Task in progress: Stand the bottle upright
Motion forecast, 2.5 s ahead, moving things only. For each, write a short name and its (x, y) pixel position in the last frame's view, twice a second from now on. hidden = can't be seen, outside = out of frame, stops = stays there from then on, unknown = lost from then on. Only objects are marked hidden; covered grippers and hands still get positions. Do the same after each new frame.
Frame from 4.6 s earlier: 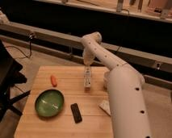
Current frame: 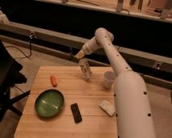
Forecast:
clear plastic bottle: (85, 68) (84, 66) (82, 64) stops

